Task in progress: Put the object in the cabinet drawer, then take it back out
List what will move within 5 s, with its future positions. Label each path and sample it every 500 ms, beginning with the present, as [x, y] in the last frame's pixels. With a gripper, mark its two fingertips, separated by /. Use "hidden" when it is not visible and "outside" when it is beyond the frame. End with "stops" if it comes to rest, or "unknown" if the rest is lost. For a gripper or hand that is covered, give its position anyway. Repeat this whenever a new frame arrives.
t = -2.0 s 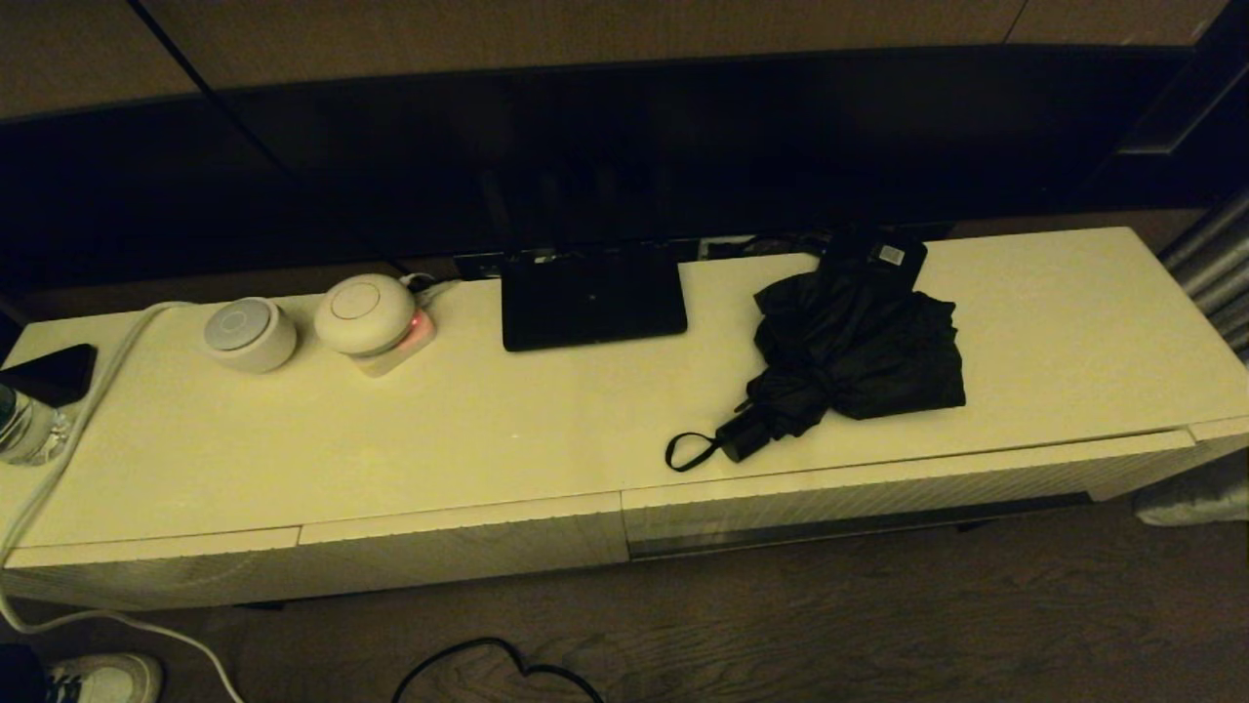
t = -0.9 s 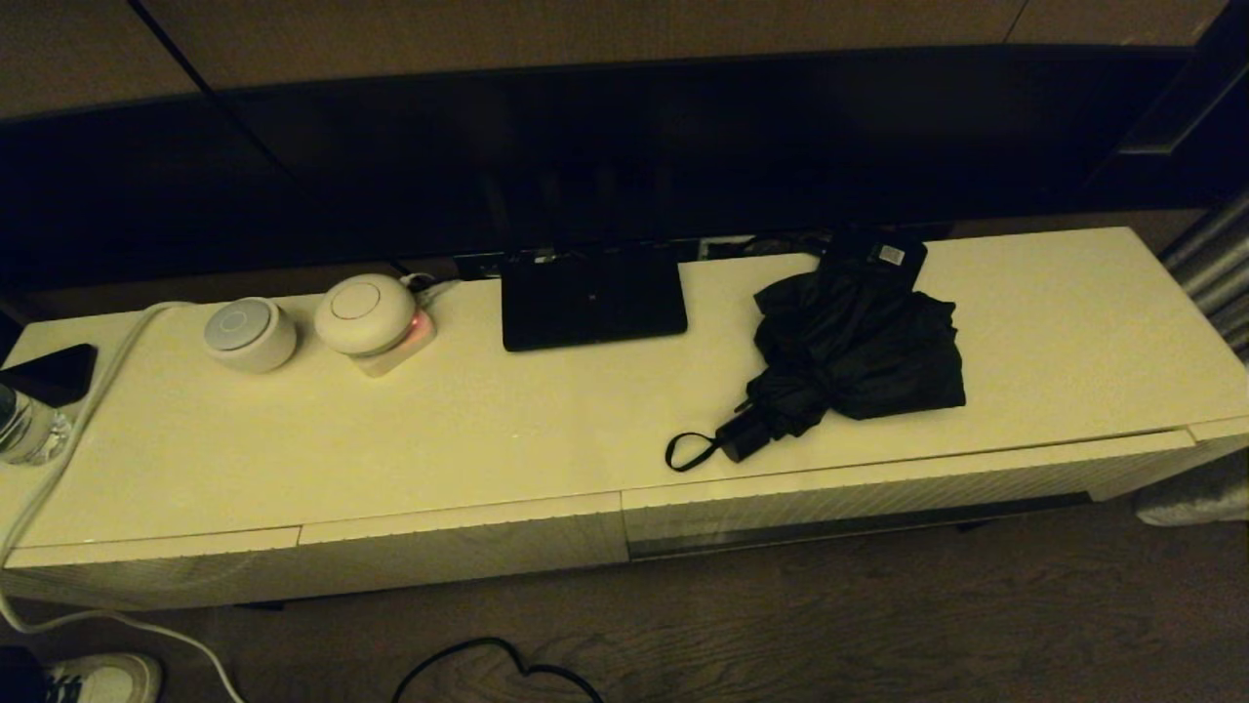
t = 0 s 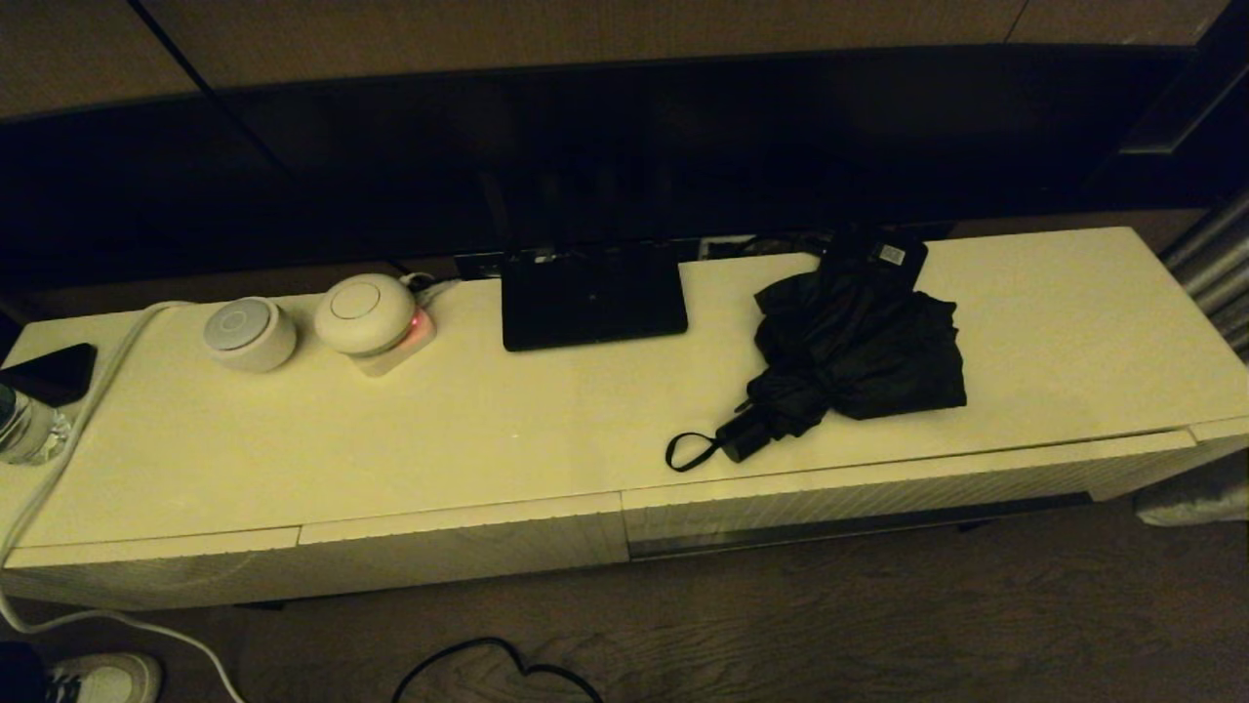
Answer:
robot's right gripper: outside [1225, 485]/[1227, 481] [1085, 549]/[1084, 546] [1004, 581]/[1003, 578] [971, 597]/[970, 594] [939, 613]/[938, 610] [949, 677]/[927, 602] [920, 677]/[895, 583] [898, 651]/[877, 556] [888, 621]/[872, 530] [876, 604]/[863, 516]

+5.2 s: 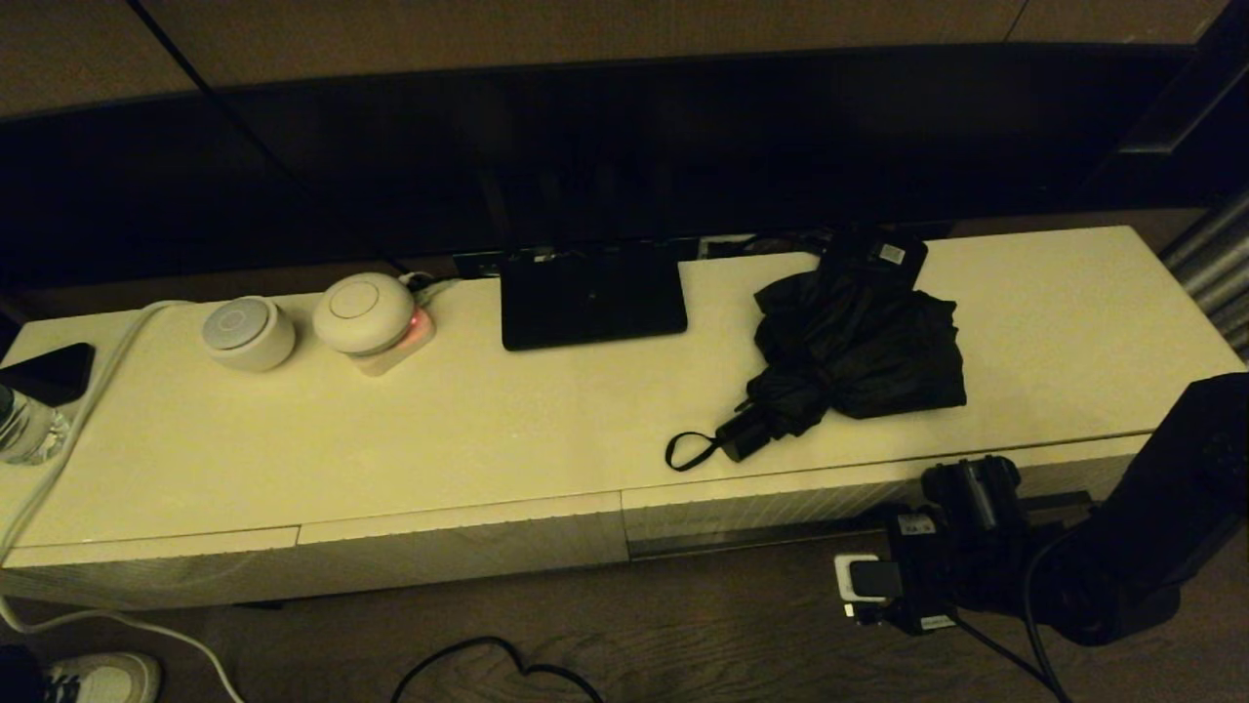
white cabinet drawer: [898, 484] [900, 493] [902, 502] [904, 511] [909, 537] stops
robot's right gripper: [875, 602]/[862, 515] [881, 606]/[868, 519] [895, 638]/[879, 548] [913, 683]/[892, 585] outside/[919, 633] outside/[938, 622] outside/[992, 639] outside outside [1044, 629]/[1046, 629] [980, 579]/[982, 579]

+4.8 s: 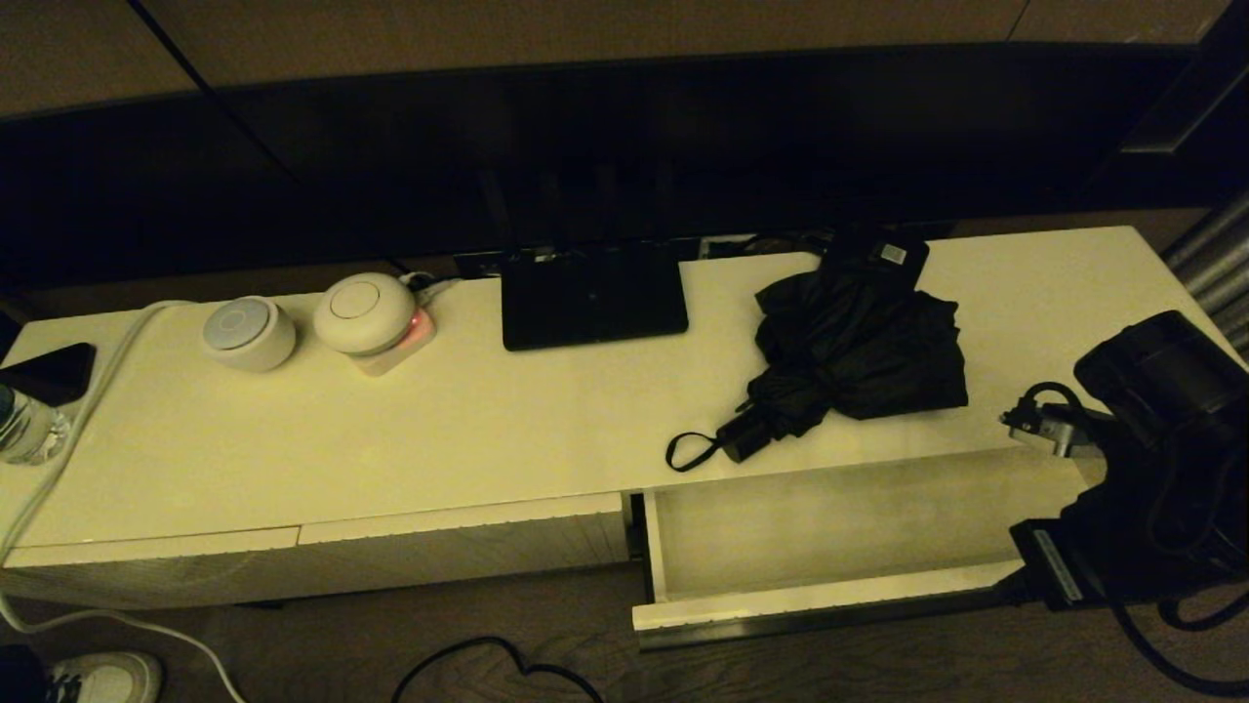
white cabinet drawer: [909, 537] [909, 537] [909, 537] [910, 539] [911, 545] [917, 570] [921, 584] [924, 593] stops
robot's right gripper: [999, 593]/[1001, 593] [958, 555]/[960, 555] [935, 522]/[937, 522] [927, 537]/[930, 537] [945, 591]/[946, 591] [967, 667]/[969, 667] outside [991, 686]/[994, 686] [1045, 608]/[1047, 606] [1017, 480]/[1017, 477] [904, 423]/[904, 421]

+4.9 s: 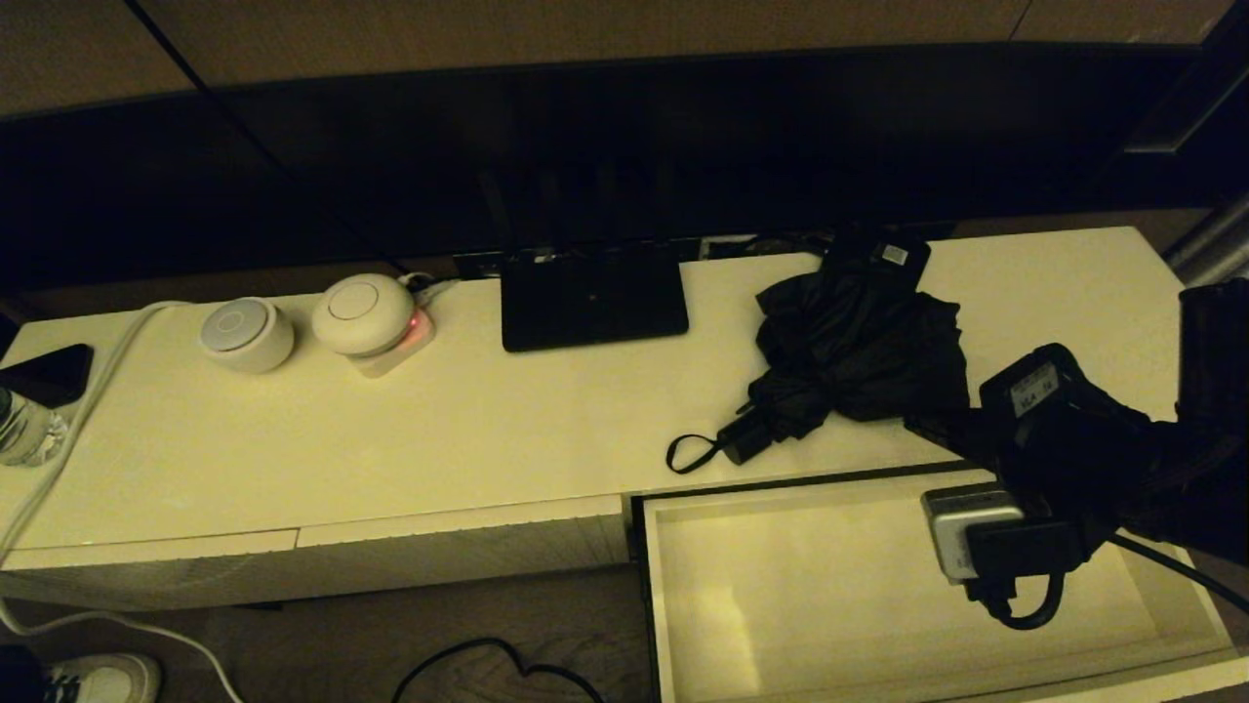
black folding umbrella: [845, 359] [845, 359] [845, 359] [836, 352] [832, 345] [830, 344] [827, 344] [825, 344] [824, 347] [827, 348] [863, 351]
robot's right gripper: [911, 425]/[910, 422] [880, 403]/[877, 393] [856, 414]/[839, 352] [830, 395]/[808, 316] [818, 398]/[792, 315] [825, 400]/[794, 313] [836, 399]/[810, 305] [813, 389]/[792, 299] [811, 380]/[797, 322] [814, 373]/[803, 332] [857, 370]/[847, 327]

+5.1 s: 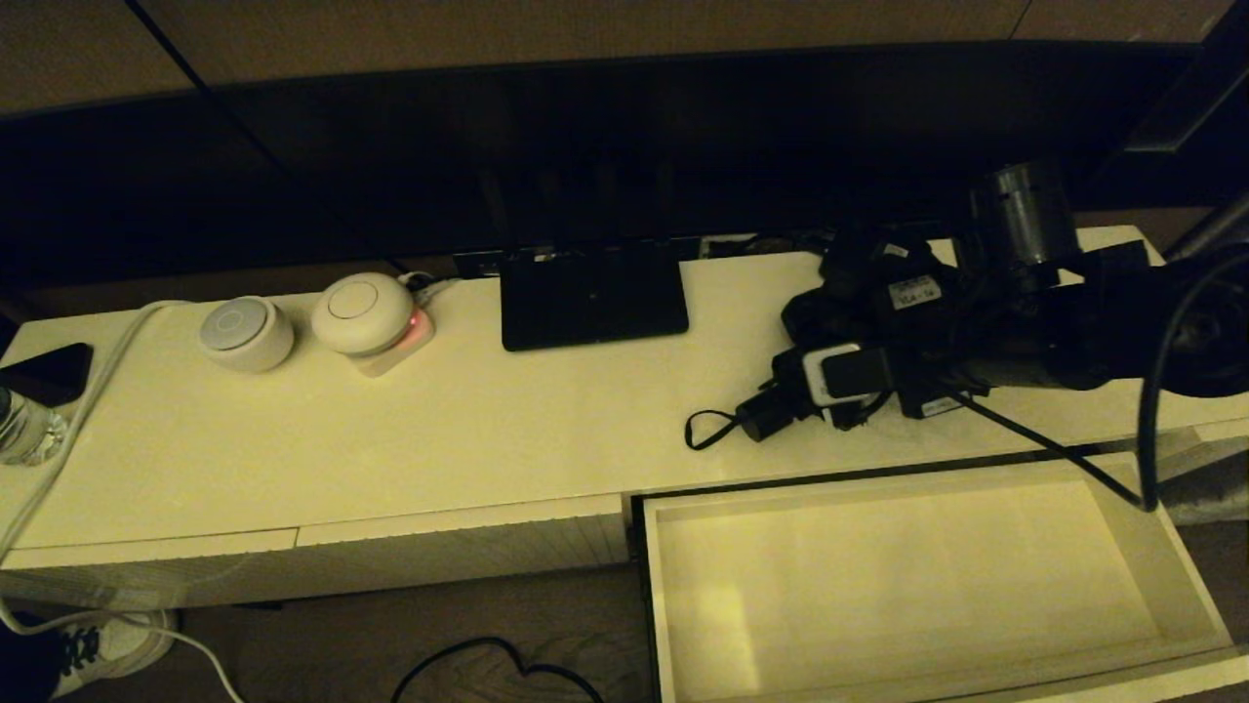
black folding umbrella: [868, 351] [984, 443] [1054, 590] [1018, 593] [986, 585] [975, 582] stops
robot's right gripper: [866, 371]/[856, 327] [997, 473]/[986, 418] [1067, 625]/[1061, 564] [1027, 627]/[1026, 573] [980, 602]/[983, 557] [971, 613]/[975, 540] [1000, 602]/[1010, 501] [1131, 699]/[1117, 598] outside outside outside

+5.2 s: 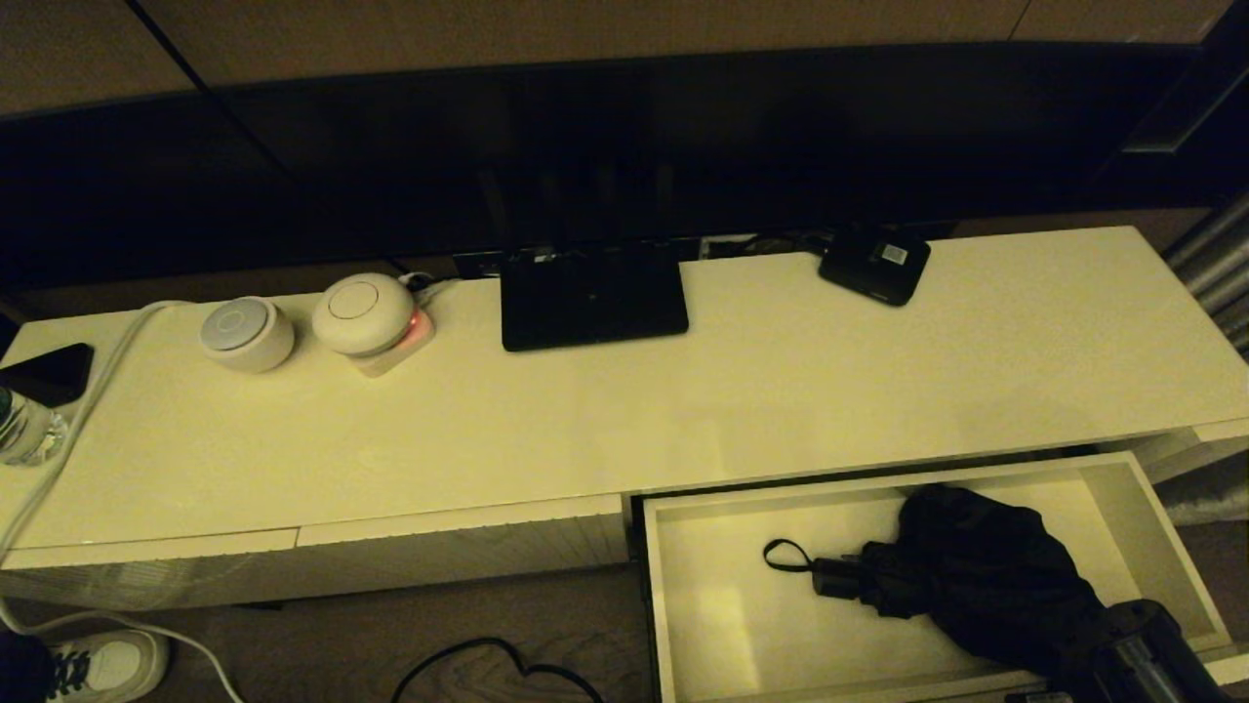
black folding umbrella: [970, 582] [953, 540] [941, 505] [928, 471] [915, 437] hidden hidden hidden hidden hidden hidden
white cabinet drawer: [925, 596] [918, 570] [913, 547] [908, 525] [903, 503] [900, 492] stops
robot's right gripper: outside [948, 685]/[947, 683] [947, 628]/[947, 626] [920, 565]/[921, 563] [903, 530]/[904, 528] [891, 506]/[891, 504] [897, 517]/[897, 515] [966, 585]/[966, 583] [1056, 665]/[1056, 662] outside [983, 693]/[982, 690]

